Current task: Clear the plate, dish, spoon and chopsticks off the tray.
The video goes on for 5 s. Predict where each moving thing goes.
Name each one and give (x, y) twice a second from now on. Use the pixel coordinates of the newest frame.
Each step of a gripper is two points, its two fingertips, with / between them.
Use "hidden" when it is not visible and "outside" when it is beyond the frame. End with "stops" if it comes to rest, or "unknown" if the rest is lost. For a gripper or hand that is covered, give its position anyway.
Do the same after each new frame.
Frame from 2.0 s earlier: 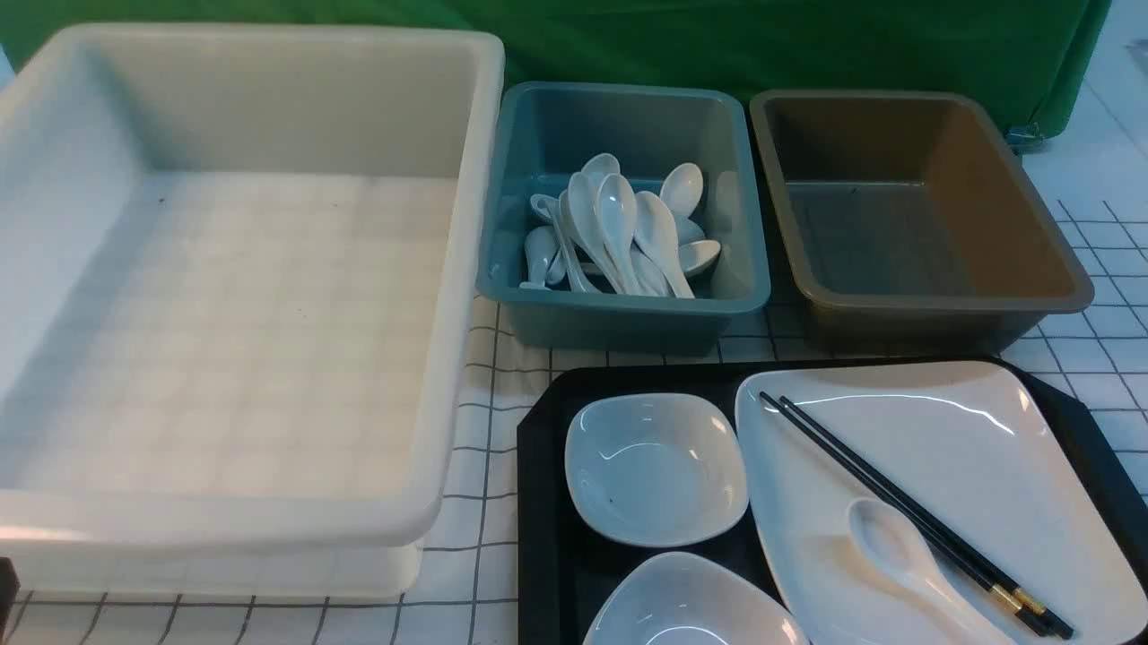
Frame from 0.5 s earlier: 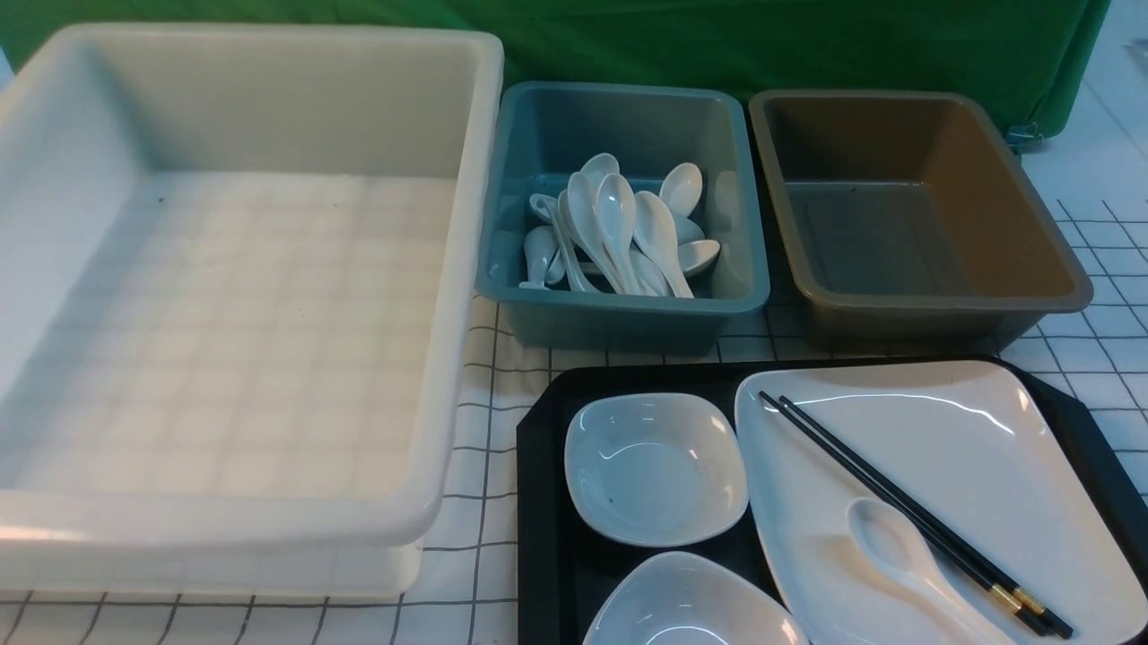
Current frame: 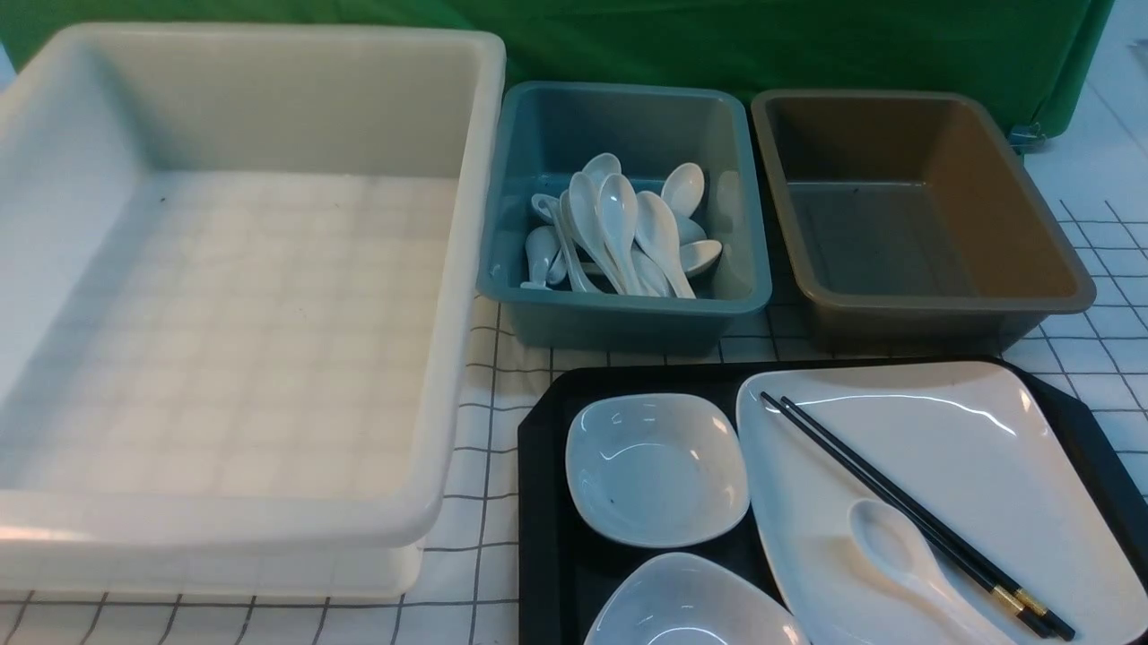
black chopstick: (904, 514) (904, 514) (904, 514) (904, 514) (908, 514) (947, 463) (1008, 305) (947, 100) (868, 245) stops
black chopstick: (926, 516) (926, 516) (926, 516) (926, 516) (926, 516) (956, 461) (1017, 303) (956, 100) (868, 238) stops
white spoon: (922, 573) (922, 573) (922, 573) (922, 573) (922, 573) (922, 573) (922, 573) (922, 573) (922, 573) (922, 573) (898, 471)
robot's left gripper: outside (310, 362)/(310, 362) (606, 584)/(606, 584) (703, 453)/(703, 453) (703, 468)/(703, 468) (705, 462)/(705, 462) (759, 243)/(759, 243) (727, 207)/(728, 207) (704, 260)/(705, 260) (697, 495)/(697, 495) (788, 521)/(788, 521)
robot's right gripper: outside outside (976, 552)/(995, 541) (958, 557)/(994, 537) (945, 574)/(991, 551) (975, 547)/(990, 539) (1033, 380)/(1051, 373) (937, 166)/(954, 162) (959, 263)/(977, 260) (935, 564)/(991, 526) outside/(986, 618)

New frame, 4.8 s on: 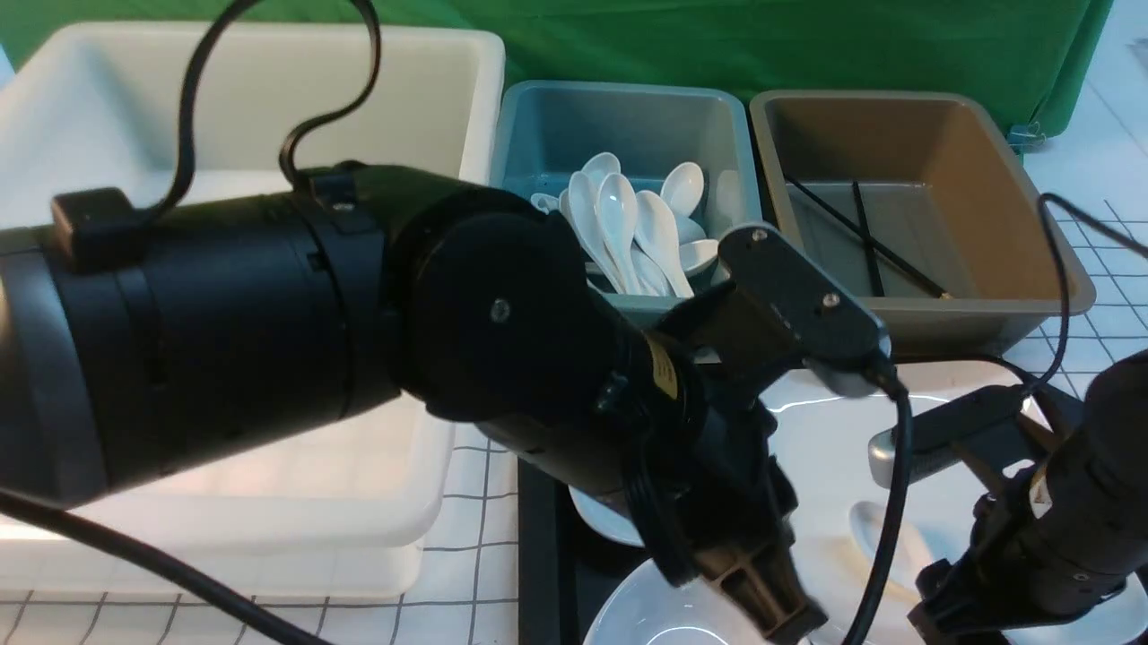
white spoon: (922, 573) (862, 317) (775, 144) (658, 244) (658, 244) (658, 244) (658, 244) (658, 244) hidden (658, 244) (658, 244)
small white dish: (696, 629) (696, 629) (696, 629) (696, 629) (696, 629) (696, 629) (698, 631) (706, 637) (710, 618) (368, 275) (312, 368)
robot's left gripper: (778, 539)/(778, 539) (750, 496)/(750, 496) (581, 150)/(581, 151) (654, 269)/(654, 269) (699, 594)/(705, 601) (626, 577)/(683, 635) (626, 585)/(684, 643) (654, 615)/(676, 636) (670, 558)/(674, 562) (323, 177)/(327, 178) (216, 358)/(220, 357)
robot's right gripper: (941, 642)/(1009, 605) (945, 559)/(961, 552) (749, 148)/(764, 144) (729, 140)/(758, 131) (989, 291)/(991, 291) (1067, 524)/(1068, 524) (1063, 538)/(1063, 538) (1060, 539)/(1060, 539) (1047, 539)/(1048, 538) (920, 262)/(920, 261) (616, 351)/(617, 349)

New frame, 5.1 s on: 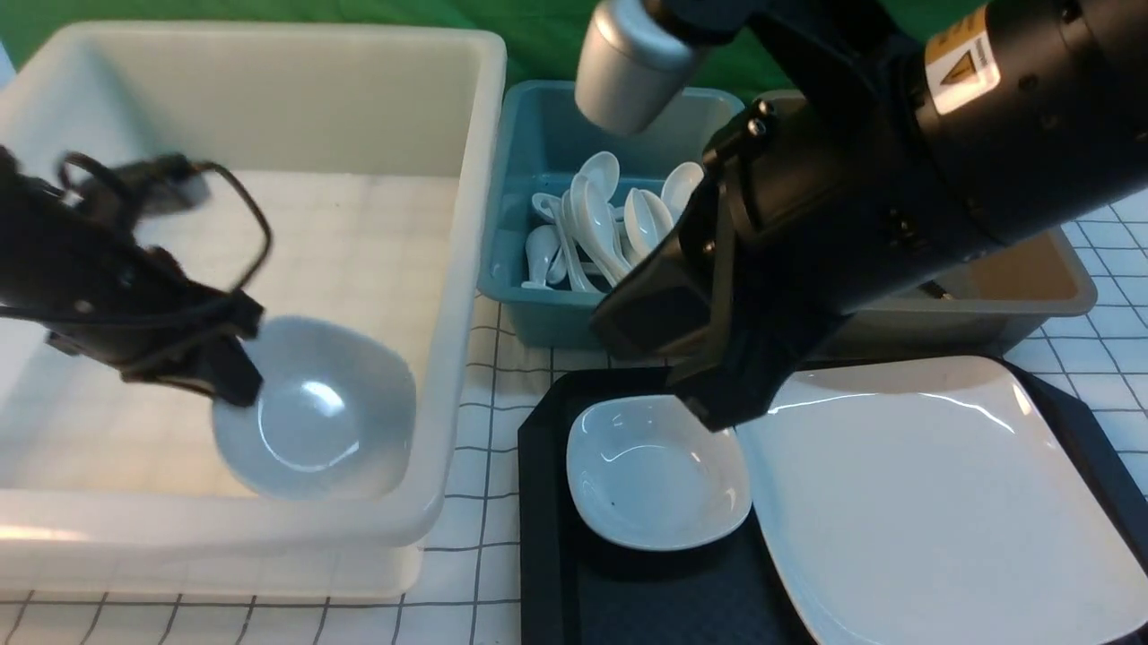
small white dish: (316, 408) (314, 451) (314, 451) (314, 451) (314, 451) (314, 451) (314, 451) (312, 451) (300, 450) (291, 446) (291, 446)
small white dish: (658, 473) (658, 473) (658, 473) (658, 457) (657, 430) (573, 411) (434, 398) (318, 398) (296, 435) (285, 435) (285, 435)
robot's left gripper: (250, 386)/(259, 385) (176, 294)/(239, 298) (730, 338)/(738, 346) (687, 506)/(719, 582) (684, 518)/(690, 532) (752, 197)/(756, 201) (337, 268)/(341, 270) (358, 399)/(362, 401) (328, 403)/(385, 431) (570, 243)/(587, 247) (780, 383)/(811, 393)
robot's right gripper: (609, 336)/(610, 334) (755, 286)/(758, 280) outside outside outside outside (1015, 58)/(1016, 58) (636, 107)/(637, 106) (661, 94)/(663, 93) (1034, 52)/(1035, 52) outside

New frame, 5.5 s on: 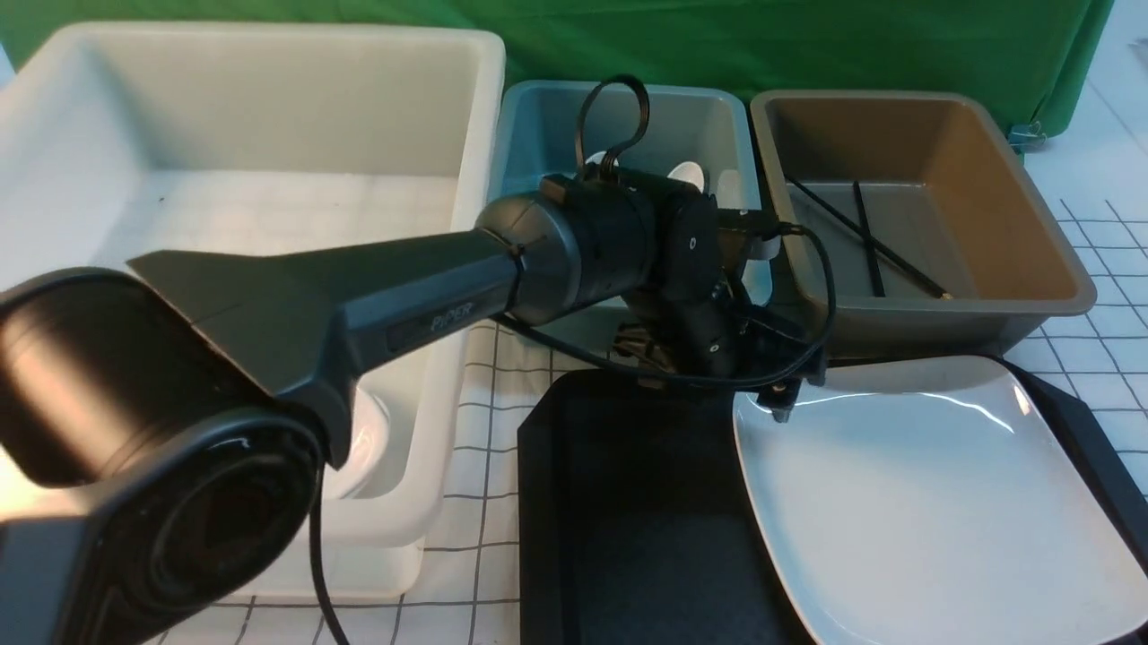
white square plate: (936, 505) (936, 505) (943, 514) (737, 396) (477, 245) (217, 95) (192, 118) (225, 185) (259, 252) (266, 265) (266, 265)
robot's left gripper: (715, 395)/(791, 407) (744, 404)/(799, 411) (767, 412)/(785, 415) (790, 258)/(794, 259) outside outside (4, 176)/(7, 172) (62, 264)/(89, 239) (115, 151)/(153, 139) outside (170, 443)/(170, 443)
robot's right gripper: outside outside outside outside outside (767, 2)/(768, 1) (575, 74)/(577, 73) (575, 75)/(577, 74) outside outside outside

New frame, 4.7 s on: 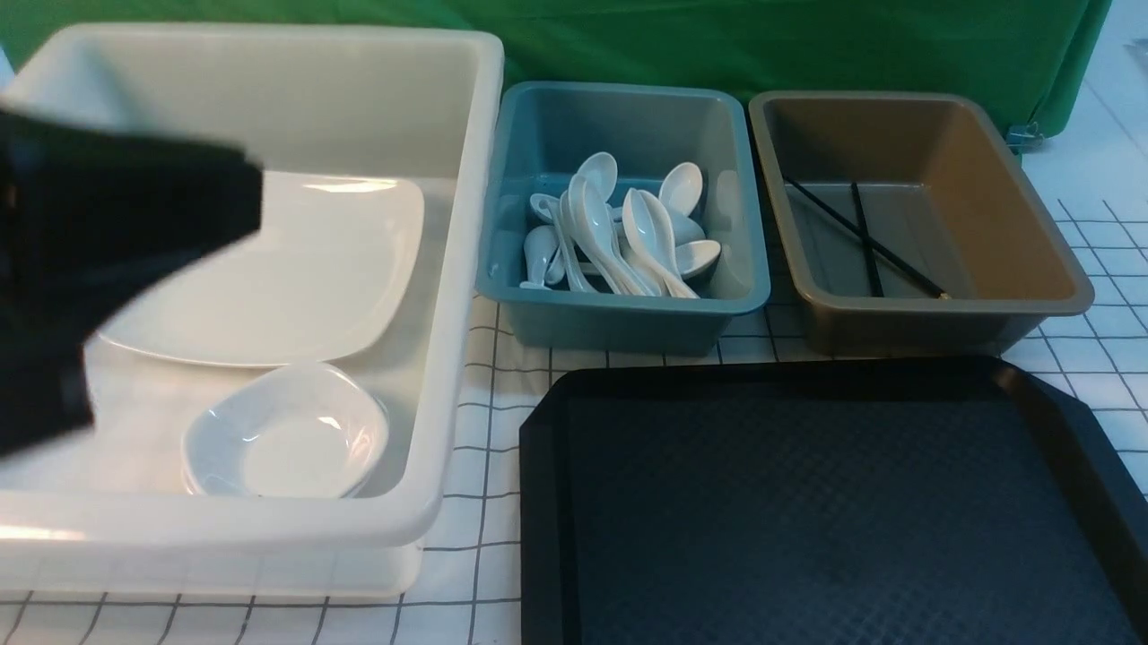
robot's left gripper: (234, 179)/(234, 179) (182, 499)/(183, 499) (173, 506)/(174, 506) (47, 501)/(49, 502) (7, 572)/(9, 572) stops

